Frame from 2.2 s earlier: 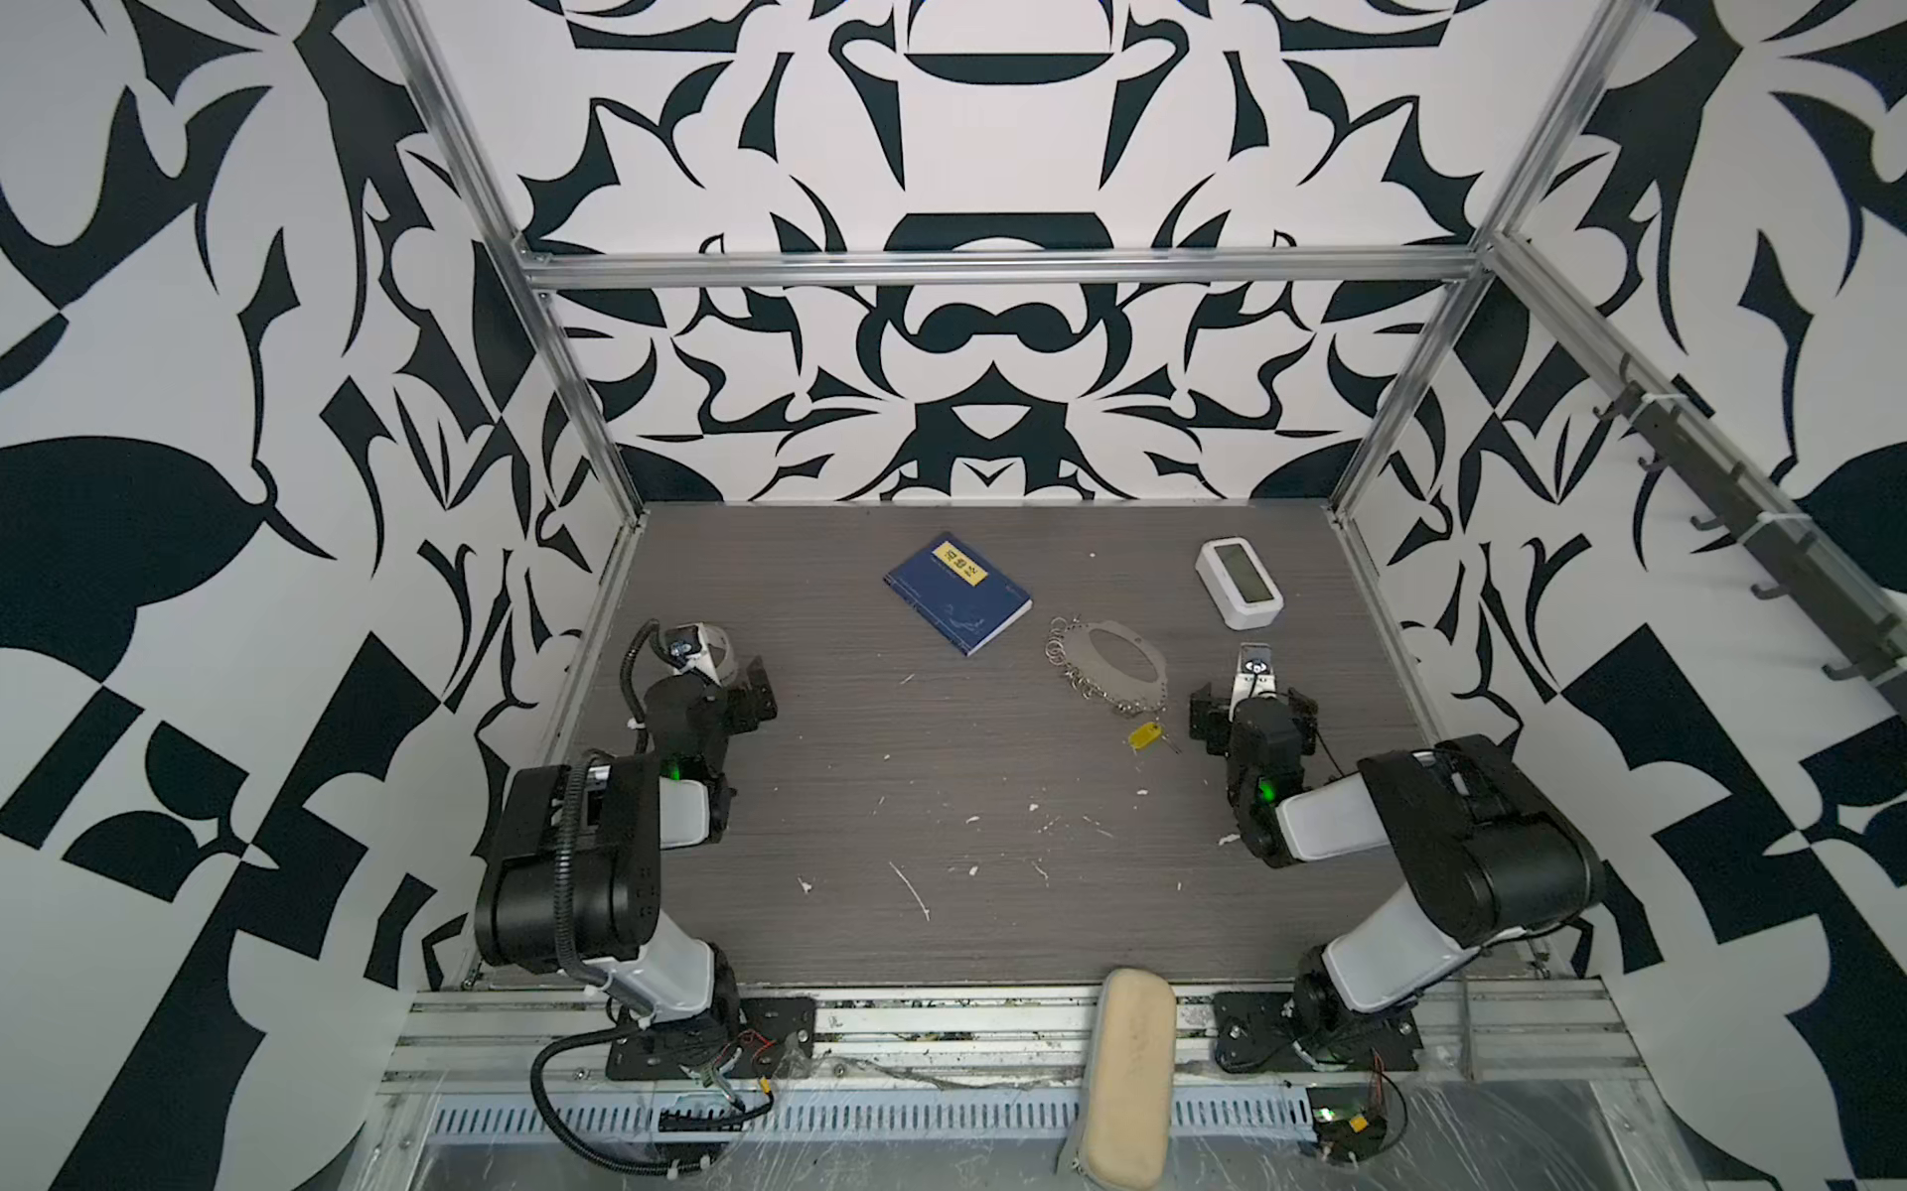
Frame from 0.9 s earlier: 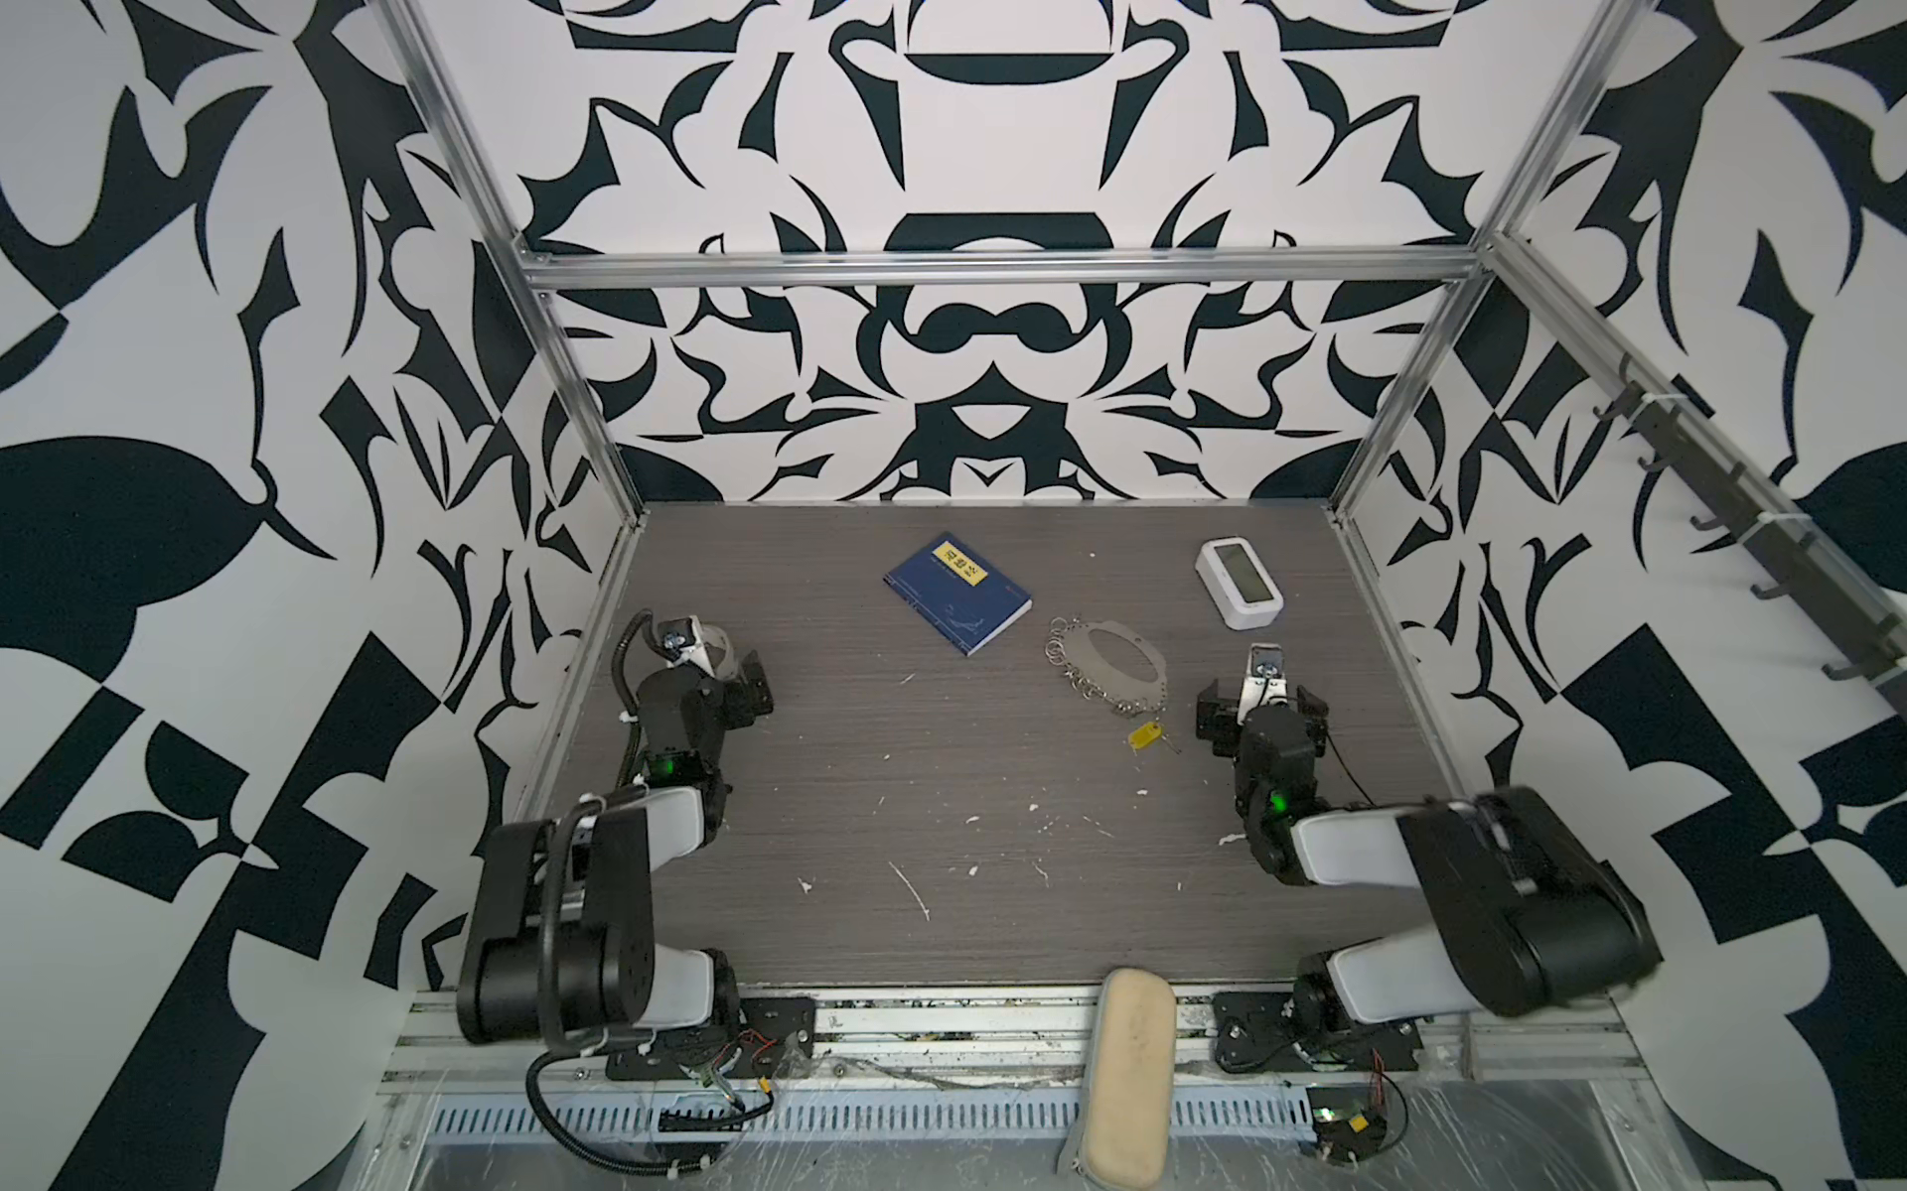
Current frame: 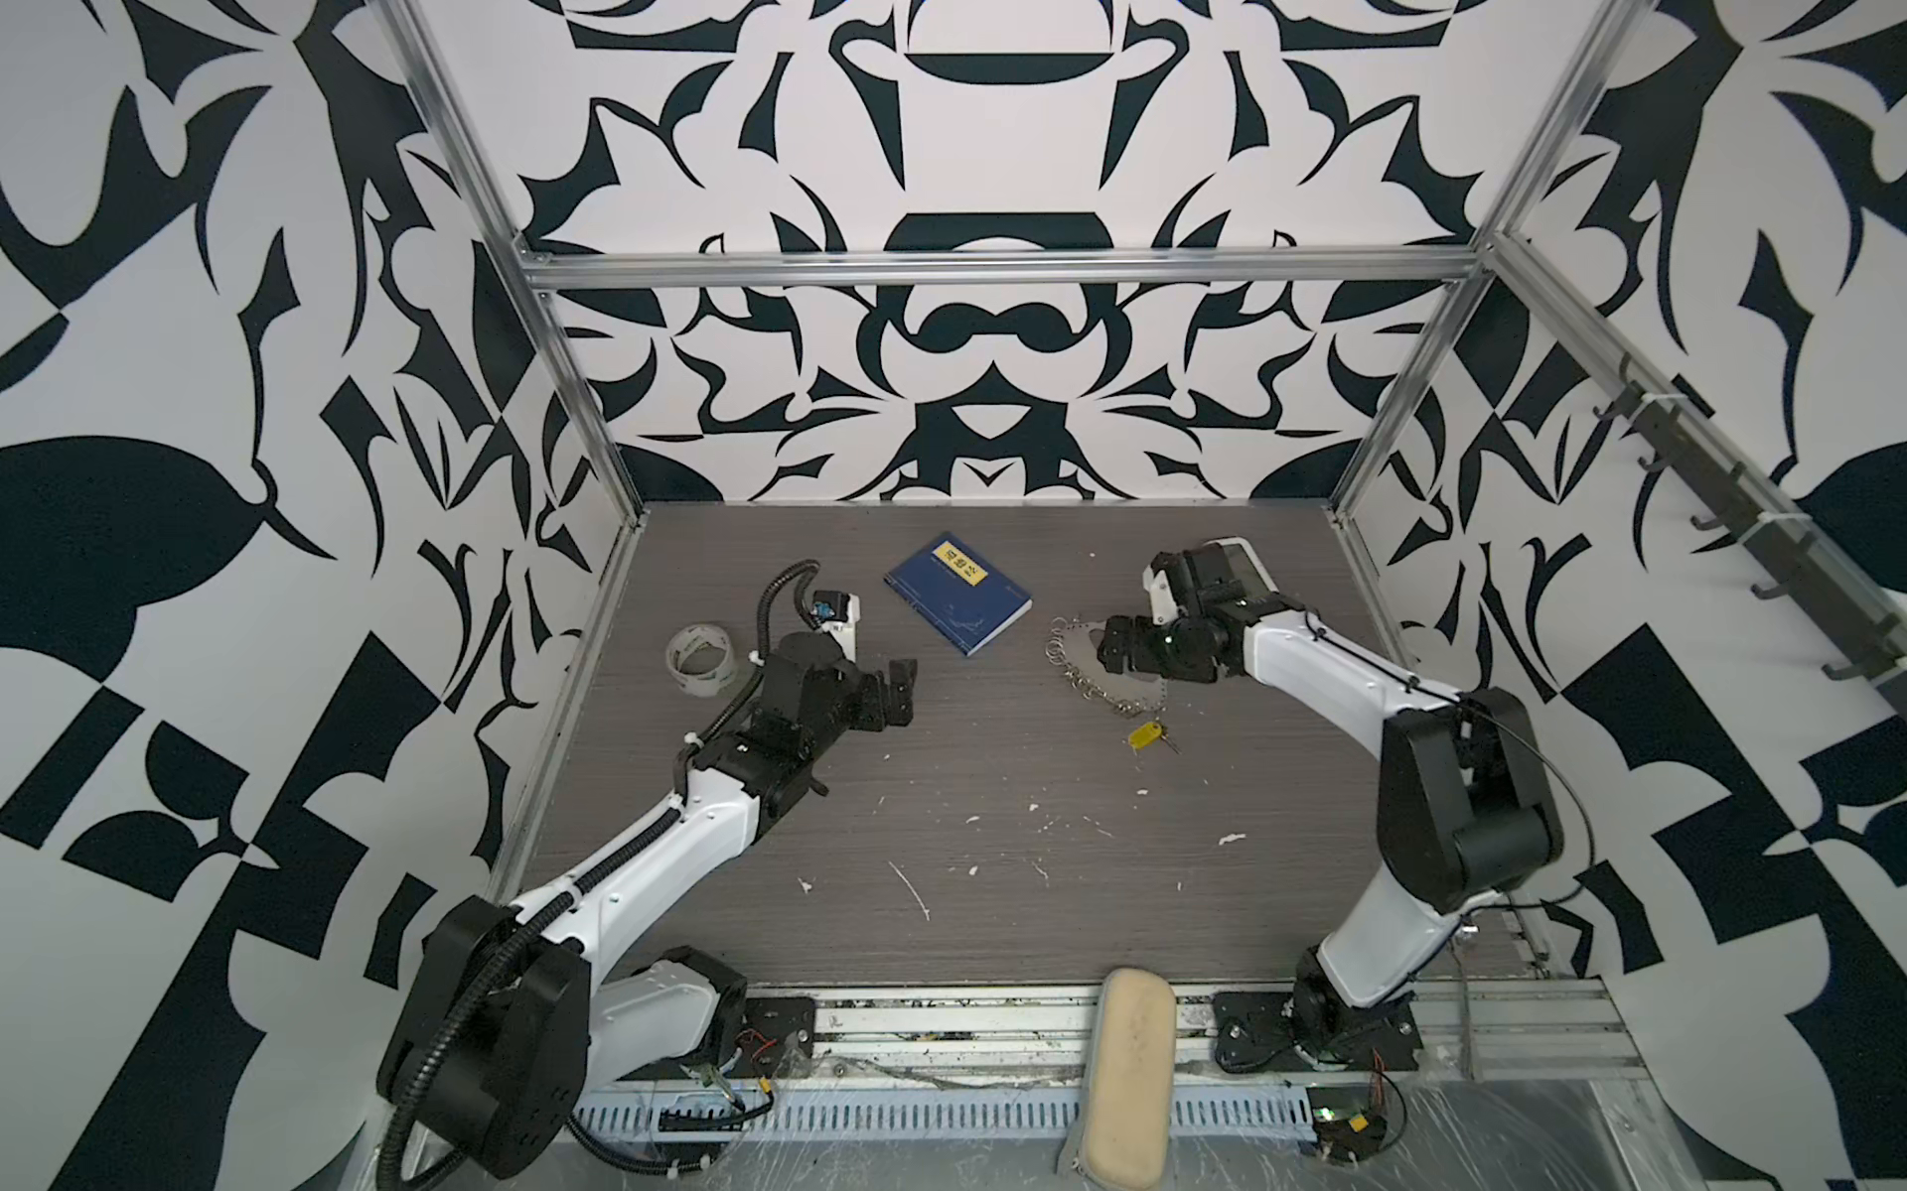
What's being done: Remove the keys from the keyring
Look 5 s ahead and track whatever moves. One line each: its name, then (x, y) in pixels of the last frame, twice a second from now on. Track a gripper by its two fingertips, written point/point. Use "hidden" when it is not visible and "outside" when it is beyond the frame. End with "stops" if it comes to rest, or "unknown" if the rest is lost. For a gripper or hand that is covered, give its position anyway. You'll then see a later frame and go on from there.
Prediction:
large metal keyring with yellow tag: (1109, 670) (1109, 670) (1107, 672) (1098, 689) (1089, 698) (1088, 697) (1088, 697) (1086, 697) (1079, 698) (1061, 708) (1043, 731)
robot's left gripper: (840, 660)/(911, 664) (861, 673)/(933, 681) (856, 674)/(928, 684) (852, 669)/(925, 678) (853, 676)/(926, 683) (876, 690)/(948, 701) (889, 696)/(960, 710) (896, 695)/(966, 709) (898, 692)/(967, 706) (911, 686)/(973, 705) (934, 668)/(984, 712)
robot's right gripper: (1101, 654)/(1162, 662) (1083, 673)/(1141, 683) (1080, 687)/(1137, 697) (1034, 713)/(1087, 722) (1064, 684)/(1119, 685) (1111, 729)/(1135, 725) (1108, 741)/(1126, 737) (1106, 745)/(1112, 744) (1099, 750)/(1102, 750) (1077, 734)/(1077, 734) (1048, 718)/(1048, 718)

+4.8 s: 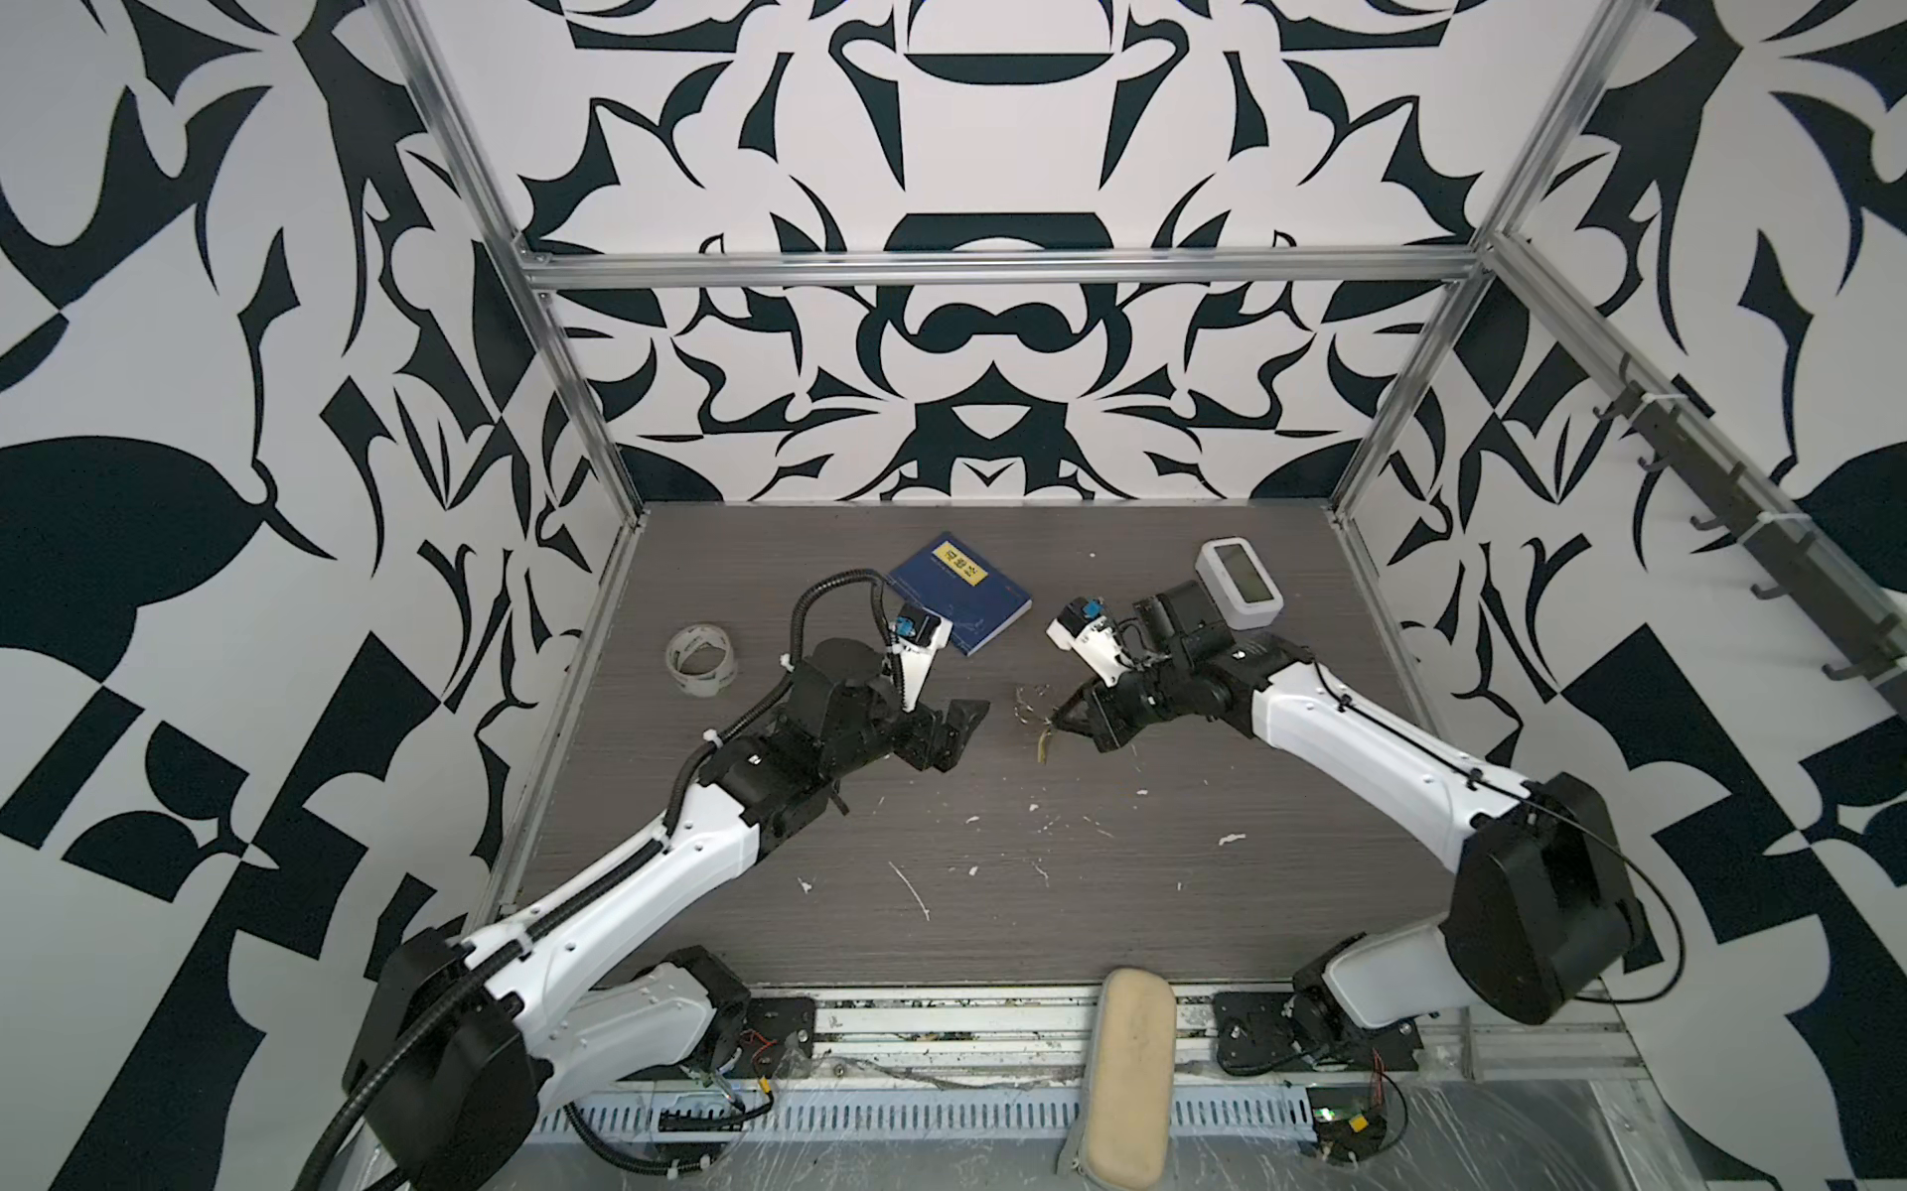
large metal keyring with yellow tag: (1049, 715) (1031, 762) (1022, 777) (1052, 780) (1052, 789) (1021, 791) stops
robot's left gripper: (931, 671)/(986, 706) (947, 680)/(986, 737) (982, 701)/(999, 746) (1012, 716)/(1019, 756) (1025, 721)/(1028, 751) (1033, 732)/(1034, 741) (1029, 739)/(1029, 739) (1015, 740)/(1015, 740) stops
robot's right gripper: (1054, 721)/(1054, 721) (1053, 714)/(1053, 714) (1057, 735)/(1057, 735) (1047, 730)/(1047, 730) (1043, 735)/(1043, 735) (1039, 740)/(1039, 740) (1038, 745)/(1038, 740) (1040, 758)/(1038, 734) (1030, 746)/(1029, 723) (1026, 748)/(1024, 731) (1021, 743)/(1021, 742)

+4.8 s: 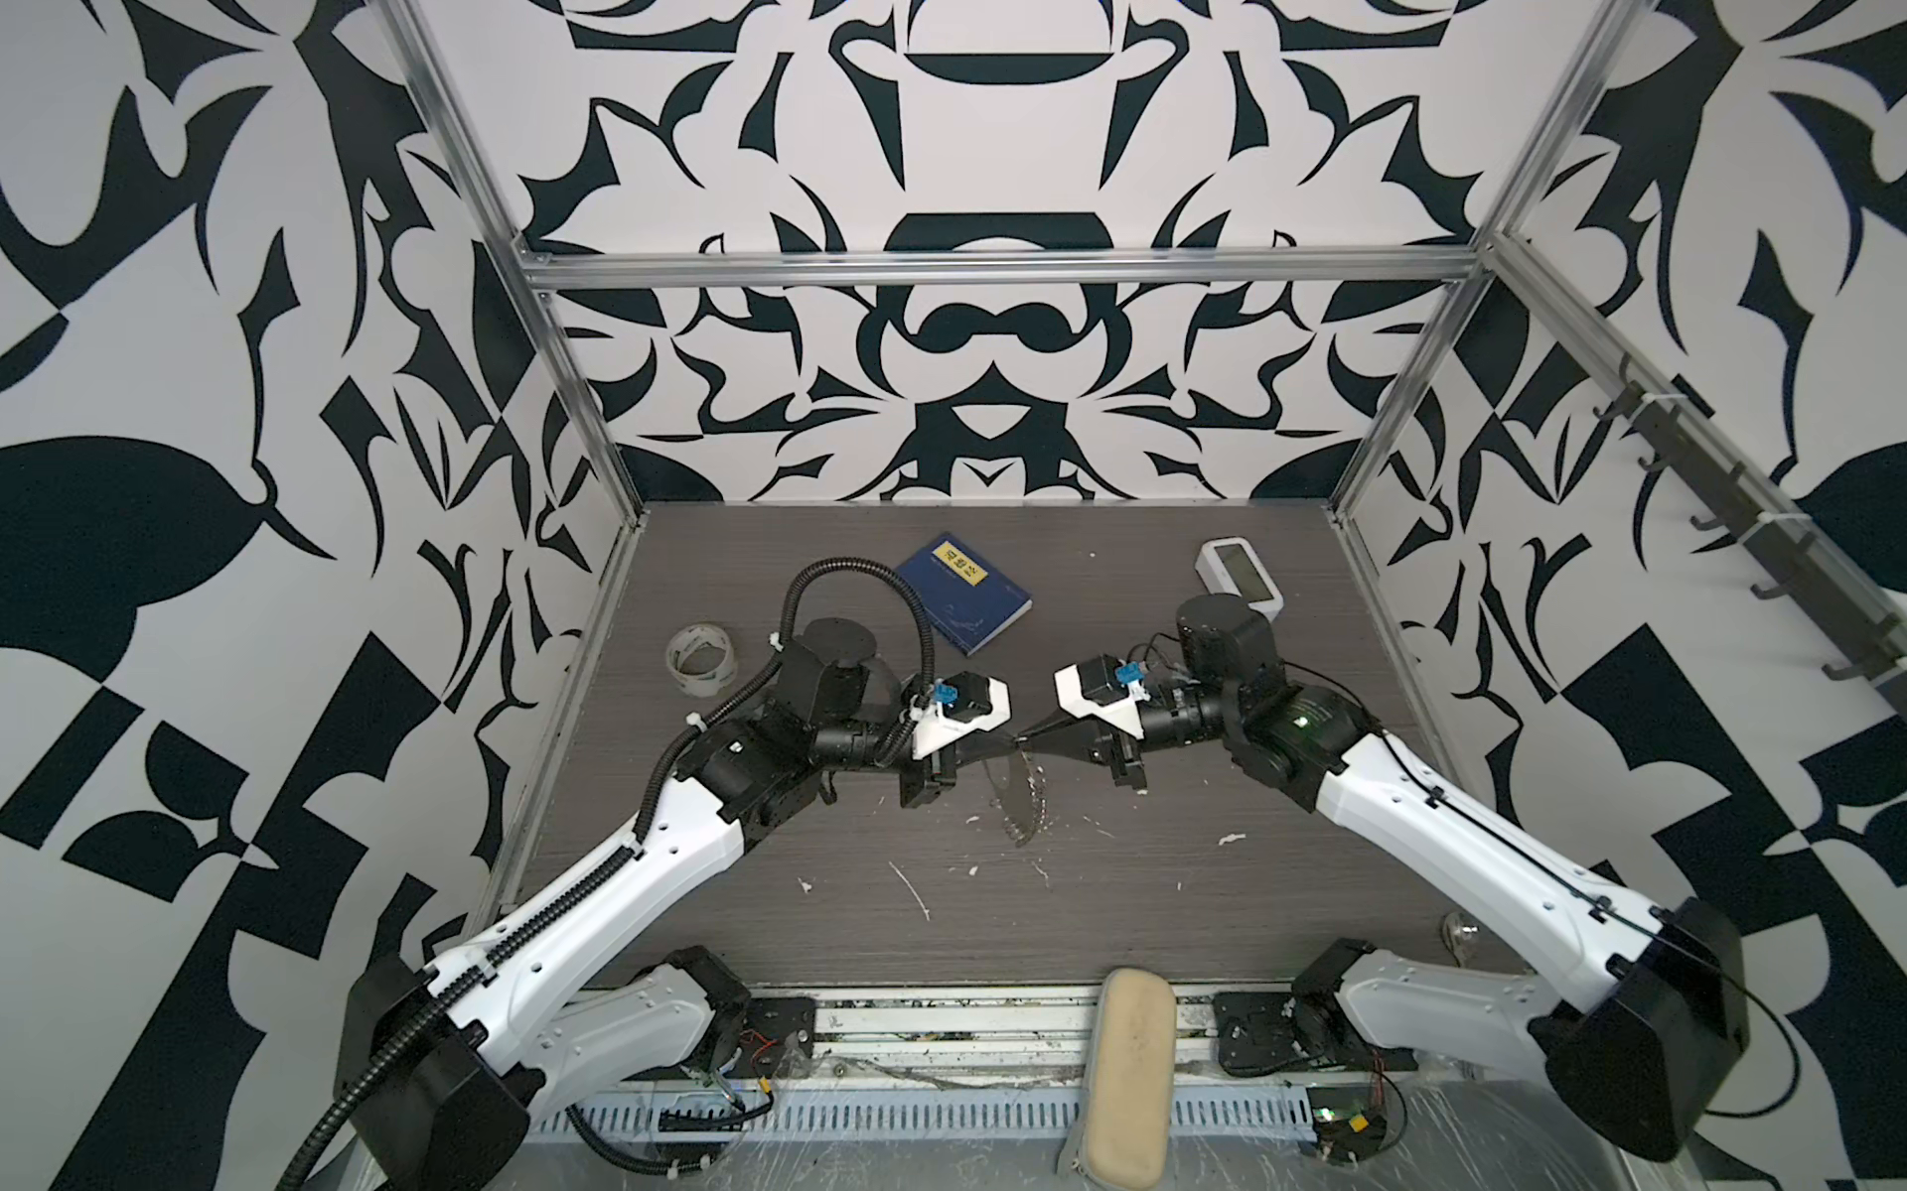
large metal keyring with yellow tag: (1019, 789) (1021, 791) (1016, 760) (1011, 732) (1010, 727) (1022, 732) (1004, 729) (995, 739) (985, 747) stops
robot's left gripper: (1014, 743)/(1014, 743) (1005, 710)/(1011, 743) (991, 695)/(997, 725) (998, 688)/(1003, 712) (1003, 661)/(1007, 678) (1013, 668)/(1013, 668) (1006, 668)/(1006, 668) (989, 687)/(989, 687) (984, 703)/(984, 703) stops
robot's right gripper: (1021, 744)/(1021, 741) (1023, 739)/(1023, 739) (1021, 702)/(1021, 702) (1018, 666)/(1018, 666) (1023, 664)/(1023, 664) (1023, 665)/(1023, 665) (1020, 676)/(1019, 657) (1024, 693)/(1024, 666) (1009, 708)/(1005, 681) (995, 707)/(989, 687) (995, 710)/(993, 706)

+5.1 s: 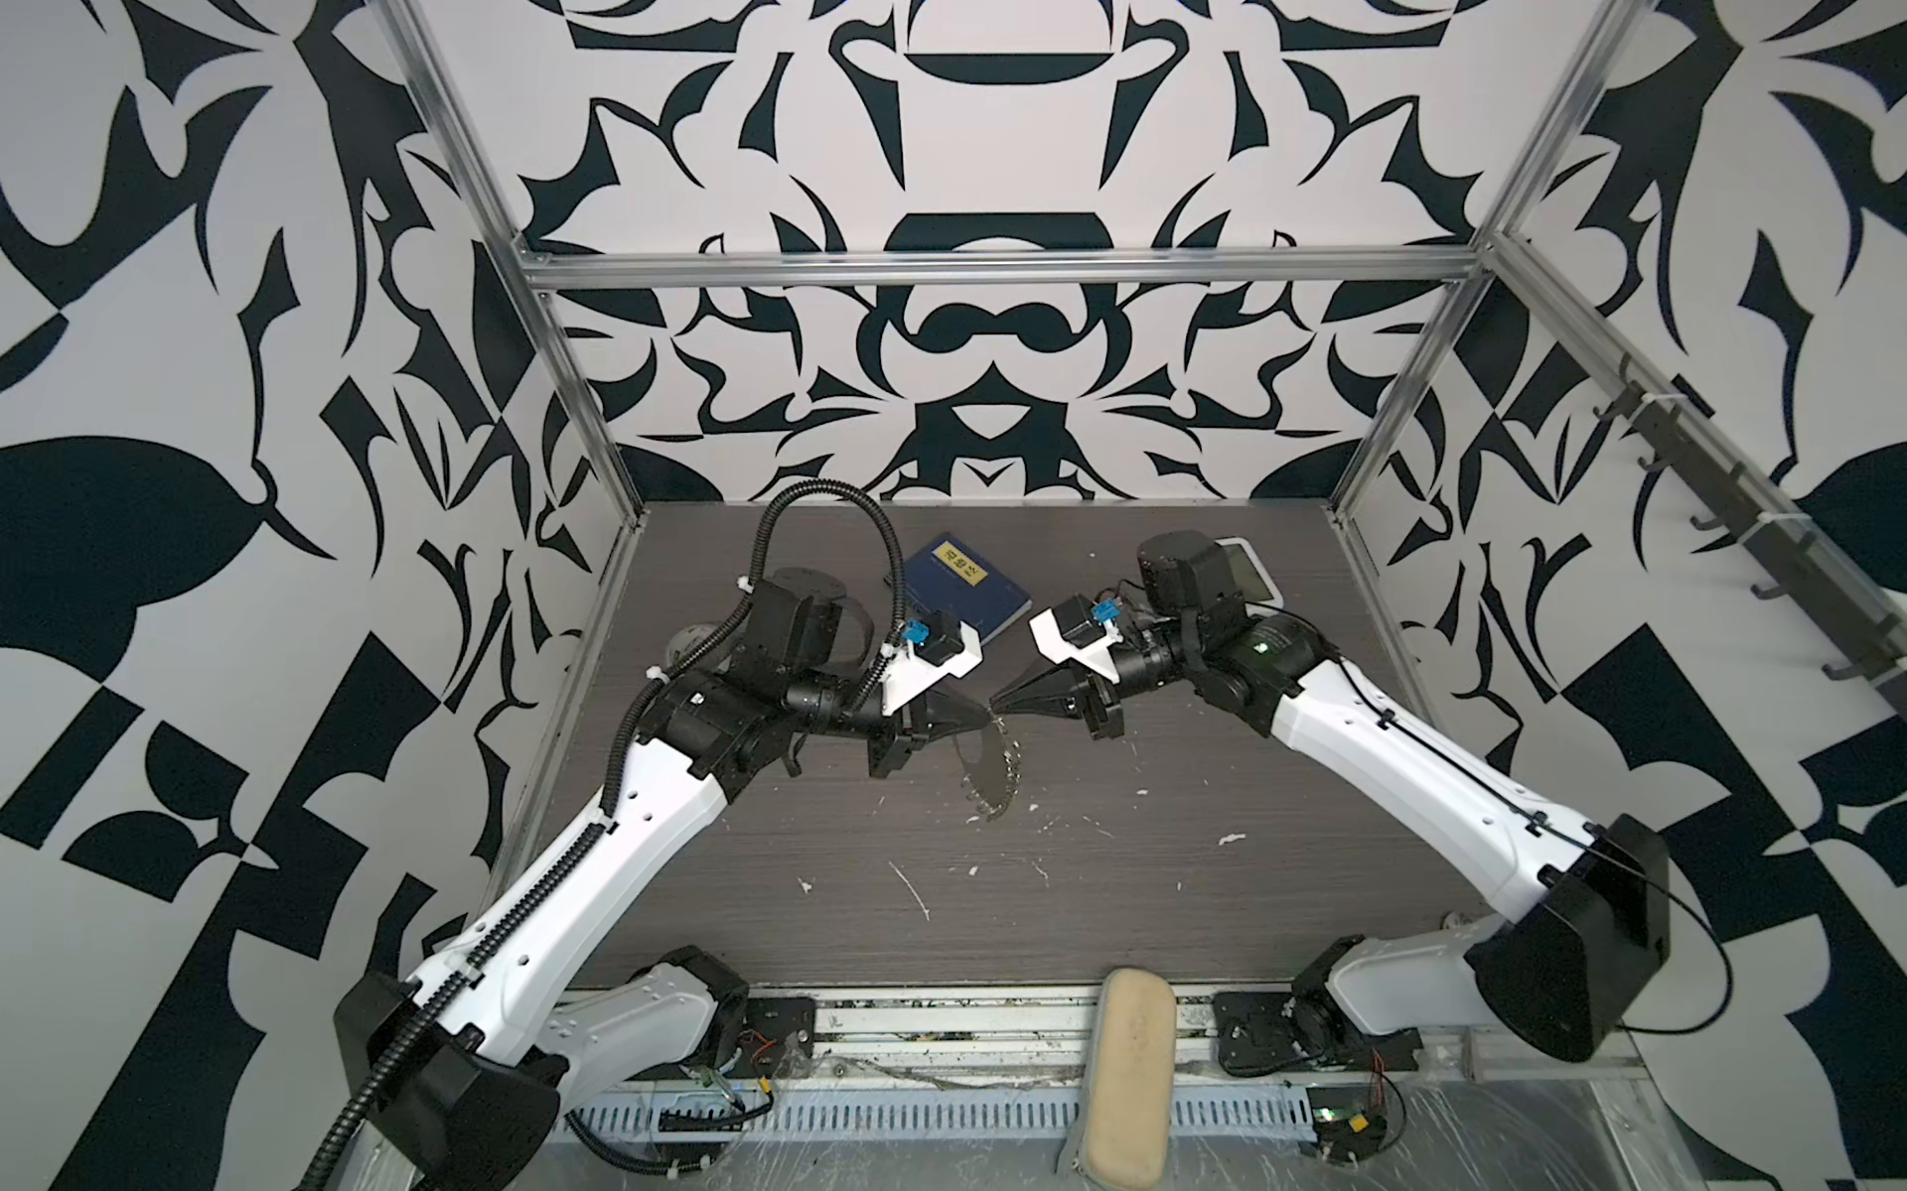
large metal keyring with yellow tag: (989, 759) (992, 768) (986, 715) (1004, 685) (995, 682) (992, 685) (989, 688) (995, 688) (983, 700) (957, 709) (958, 727)
robot's left gripper: (984, 716)/(984, 716) (973, 678)/(980, 705) (964, 651)/(971, 680) (970, 627)/(976, 656) (984, 612)/(986, 634) (984, 611)/(986, 633) (982, 606)/(985, 631) (983, 613)/(985, 627) (982, 620)/(982, 620) (956, 655)/(956, 655) (958, 685)/(958, 685)
robot's right gripper: (994, 709)/(993, 707) (994, 714)/(994, 714) (994, 649)/(994, 649) (1011, 610)/(1011, 610) (1014, 611)/(1014, 611) (1008, 612)/(1008, 612) (1002, 618)/(1002, 618) (996, 620)/(996, 620) (999, 629)/(997, 607) (1010, 661)/(1009, 637) (986, 692)/(983, 671)

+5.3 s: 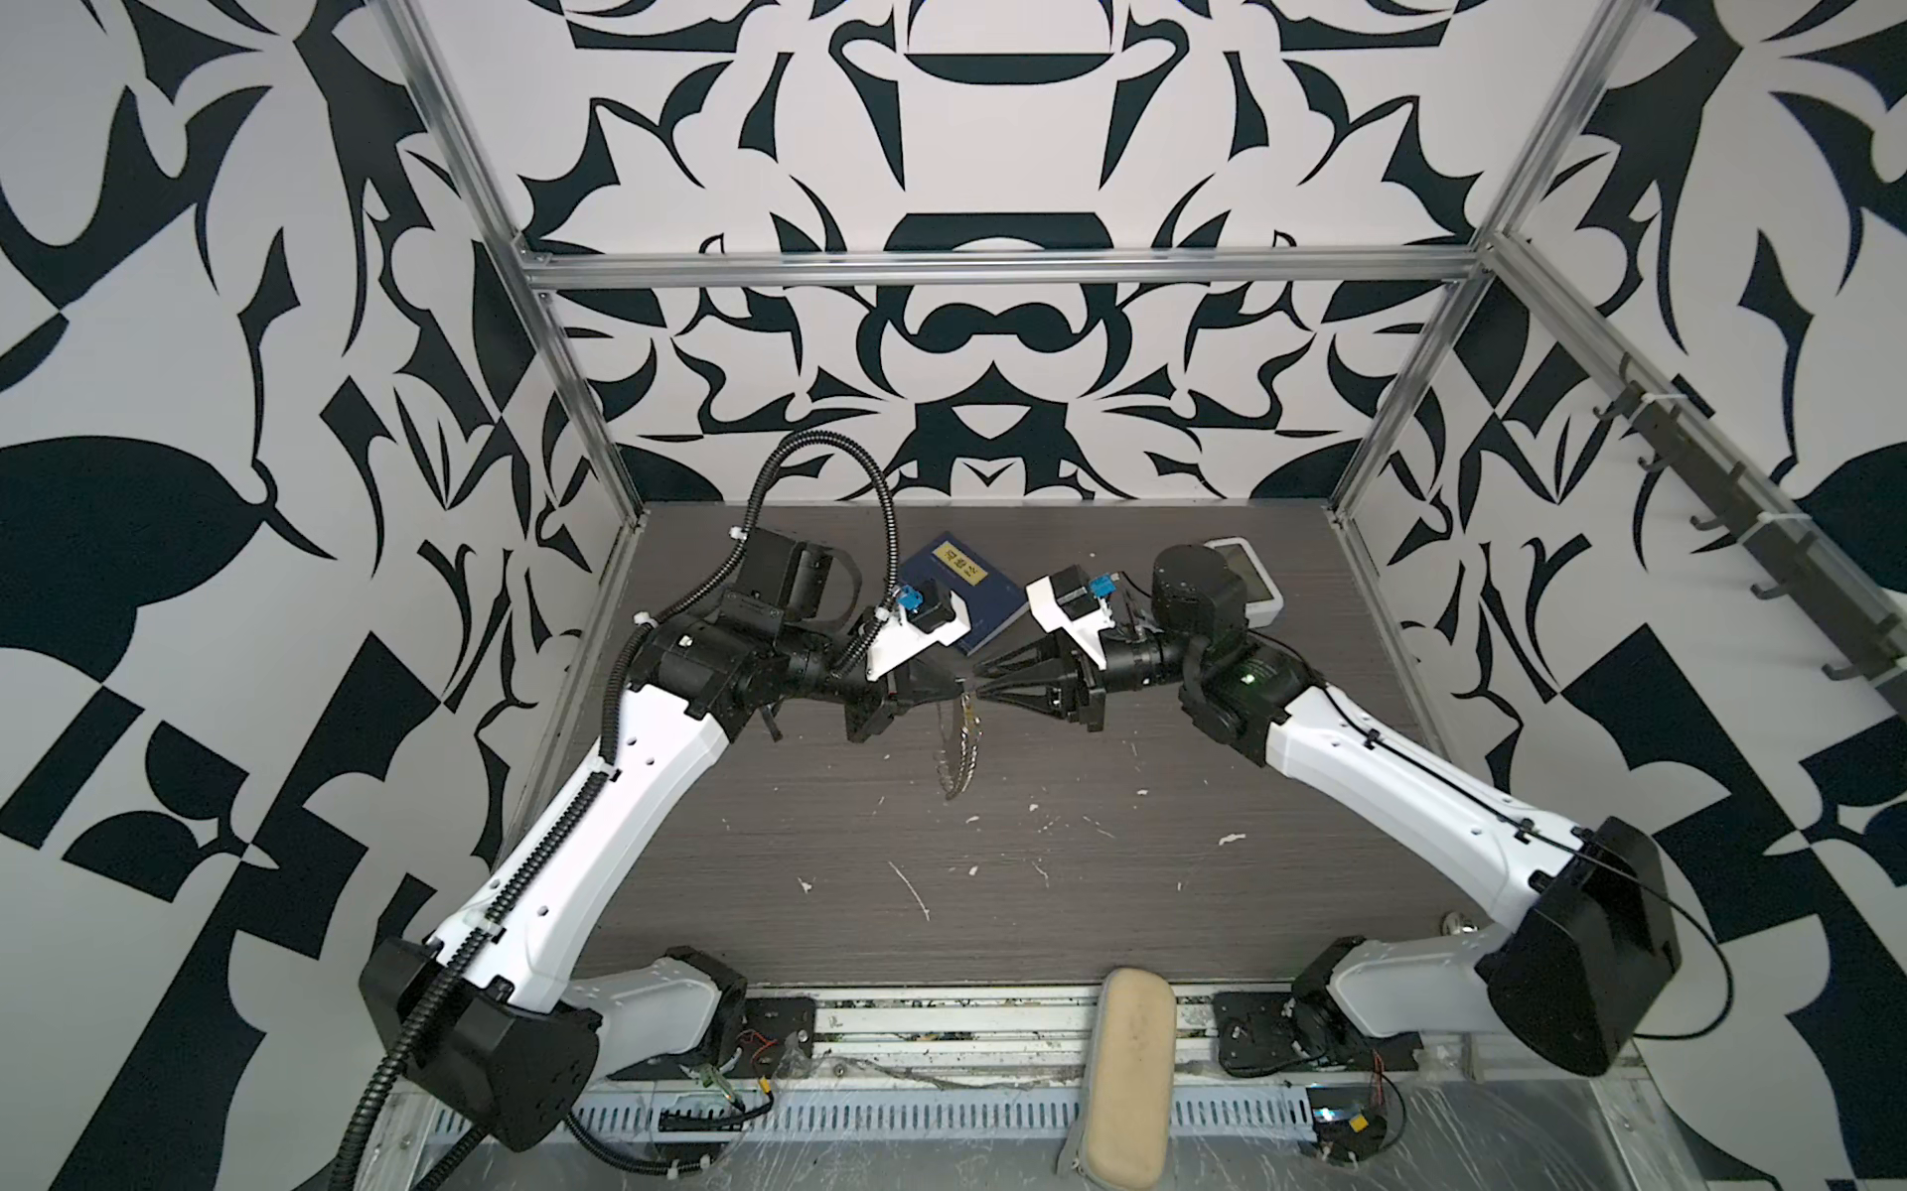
large metal keyring with yellow tag: (959, 738) (965, 753) (974, 756) (967, 759) (961, 761) (957, 756) (973, 710) (982, 683) stops
robot's left gripper: (959, 690)/(959, 690) (960, 704)/(960, 704) (962, 708)/(962, 708) (960, 712)/(960, 712) (959, 702)/(962, 719) (939, 664)/(947, 702) (948, 648)/(953, 678) (953, 631)/(957, 657) (958, 617)/(962, 645) stops
robot's right gripper: (979, 691)/(976, 673) (969, 700)/(966, 685) (966, 705)/(965, 699) (964, 706)/(964, 704) (960, 706)/(960, 706) (964, 692)/(964, 692) (980, 650)/(980, 650) (988, 618)/(988, 618) stops

